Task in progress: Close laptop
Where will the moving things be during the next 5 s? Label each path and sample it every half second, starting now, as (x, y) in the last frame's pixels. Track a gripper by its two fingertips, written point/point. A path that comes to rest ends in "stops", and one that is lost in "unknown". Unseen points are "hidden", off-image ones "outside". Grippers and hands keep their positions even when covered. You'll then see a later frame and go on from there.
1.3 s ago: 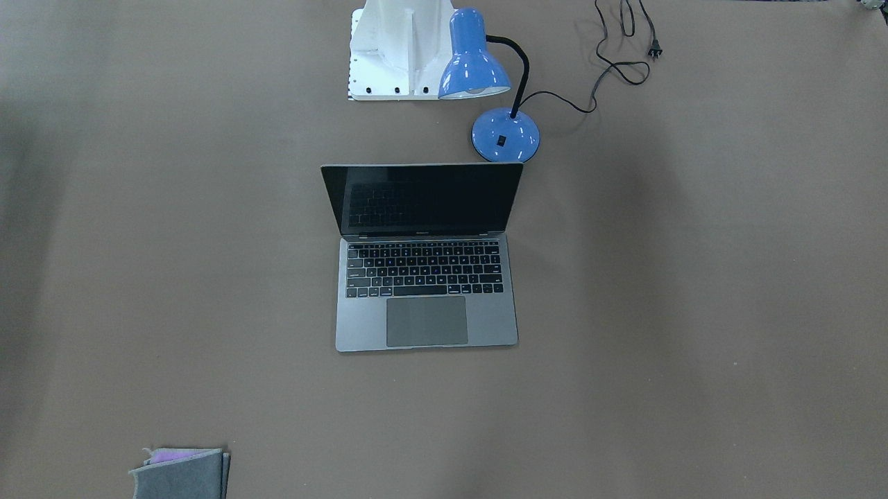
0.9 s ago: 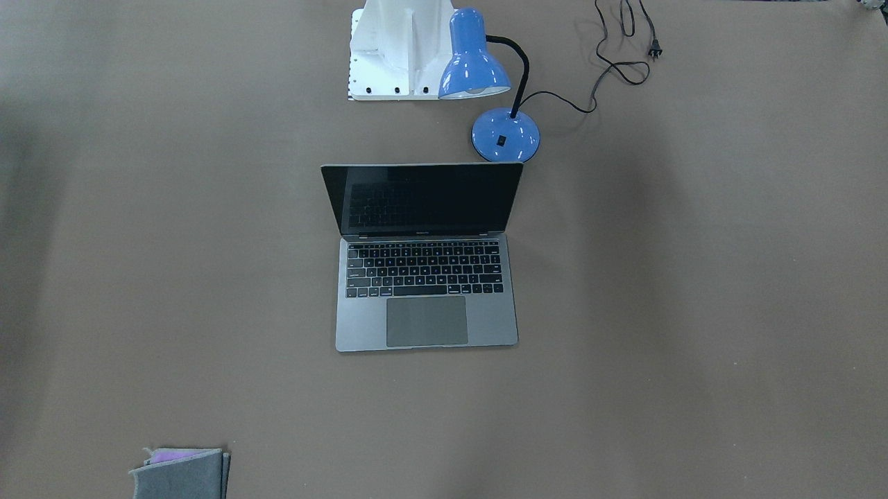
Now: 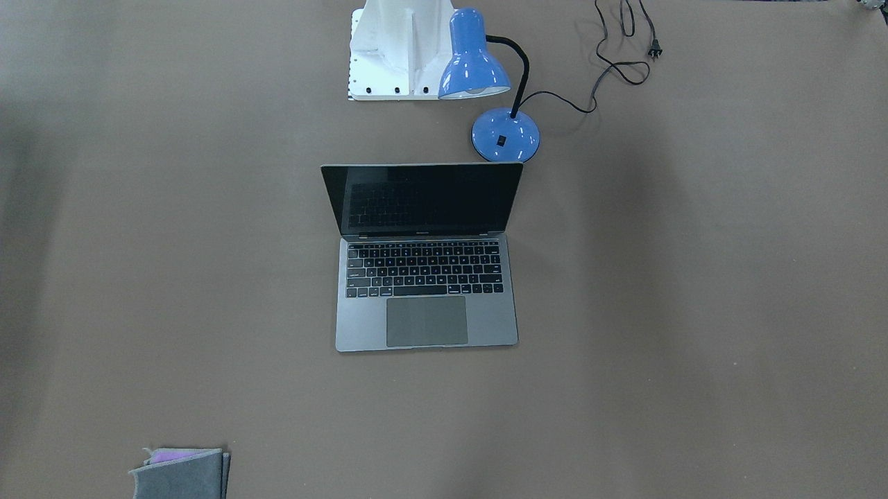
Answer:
robot's left gripper: outside outside outside outside/(850, 238) (771, 246)/(725, 248) (670, 206)/(624, 207) (599, 168)/(556, 164) (543, 150)/(537, 150) (517, 145)/(517, 145) (508, 145)/(508, 145) (497, 149)/(497, 149)
robot's right gripper: outside outside outside outside outside (96, 213)/(47, 225) (199, 165)/(167, 174) (251, 136)/(251, 136) (295, 131)/(295, 131) (316, 126)/(316, 126) (337, 143)/(337, 143)

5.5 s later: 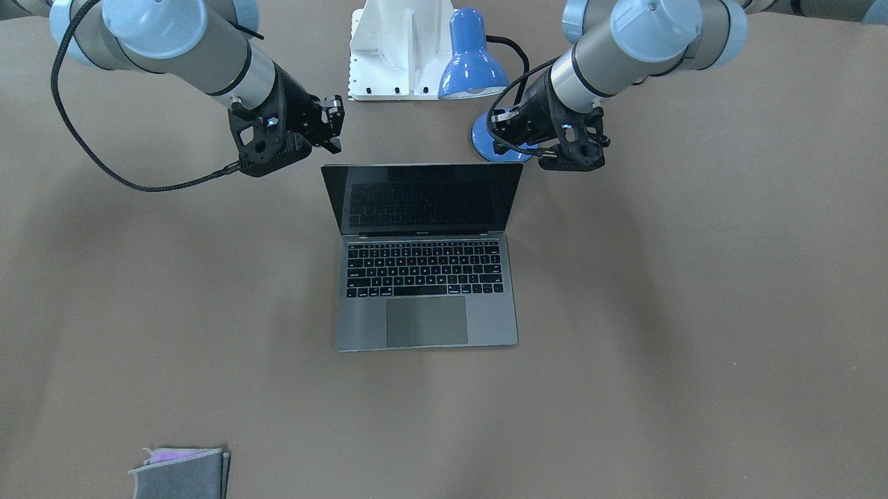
silver laptop: (425, 258) (425, 264) (425, 269) (425, 275) (425, 282) (426, 288) stops
robot's left gripper: (492, 152)/(492, 152) (488, 154)/(488, 154) (475, 165)/(475, 165) (467, 206)/(467, 206) (462, 244)/(462, 244) (462, 263)/(462, 263) (460, 290)/(460, 290) (465, 314)/(465, 314) (460, 317)/(460, 317) (454, 315)/(454, 315) (448, 305)/(448, 305)
robot's right gripper: (339, 148)/(339, 148) (346, 163)/(346, 163) (339, 181)/(339, 181) (339, 204)/(339, 204) (356, 235)/(356, 235) (371, 279)/(371, 279) (385, 303)/(385, 303) (394, 315)/(394, 315) (400, 322)/(400, 322) (399, 329)/(399, 329) (391, 326)/(391, 326)

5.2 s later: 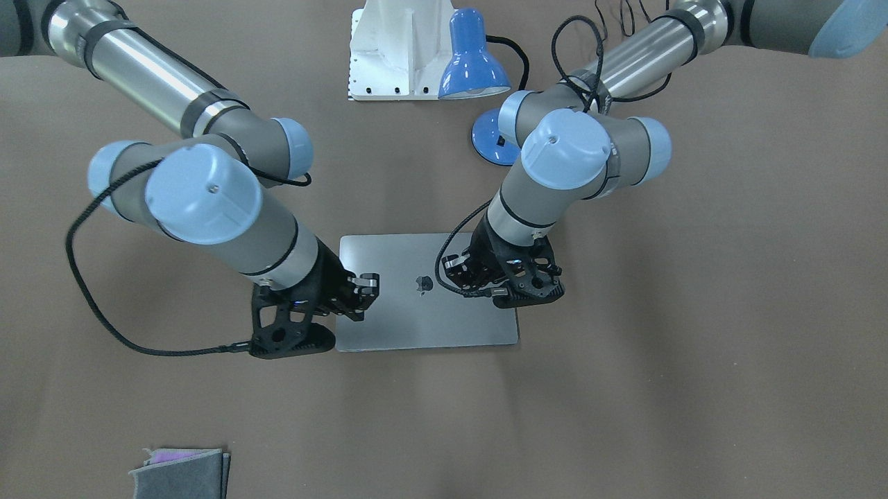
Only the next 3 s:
robot's left gripper: (461, 294)/(461, 294) (579, 273)/(549, 278) (748, 229)/(688, 240) (854, 214)/(795, 223) outside/(861, 203) outside outside
robot's right gripper: (363, 315)/(363, 315) (231, 308)/(198, 311) (29, 320)/outside outside outside outside outside

